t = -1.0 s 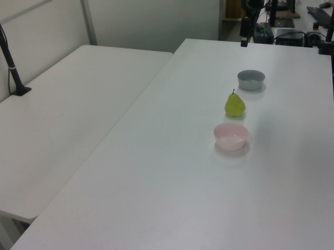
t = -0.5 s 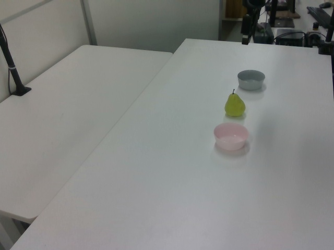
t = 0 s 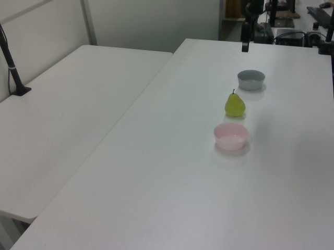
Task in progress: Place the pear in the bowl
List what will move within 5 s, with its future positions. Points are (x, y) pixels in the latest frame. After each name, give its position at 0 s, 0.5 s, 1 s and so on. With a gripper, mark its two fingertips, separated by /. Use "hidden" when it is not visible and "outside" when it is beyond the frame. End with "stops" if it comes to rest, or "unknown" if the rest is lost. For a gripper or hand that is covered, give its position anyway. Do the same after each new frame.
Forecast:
green pear: (235, 105) (235, 105) (235, 105) (235, 105) (234, 106) (233, 82) (231, 69) (227, 79) (228, 106) (230, 128) (232, 134)
gripper: (251, 41)/(245, 51) (242, 76)/(240, 88) (242, 90)/(242, 103) (239, 99)/(239, 112) (239, 103)/(239, 113) (236, 87)/(236, 96) (238, 58)/(237, 66) (231, 79)/(232, 89) (232, 102)/(234, 113) (234, 127)/(238, 138) (231, 121)/(235, 137)

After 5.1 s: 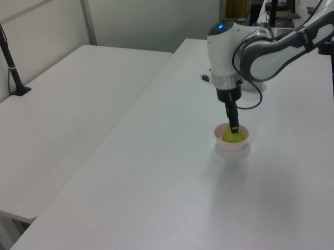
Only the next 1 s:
gripper: (231, 117)/(235, 133) (239, 67)/(237, 81) (250, 42)/(243, 53)

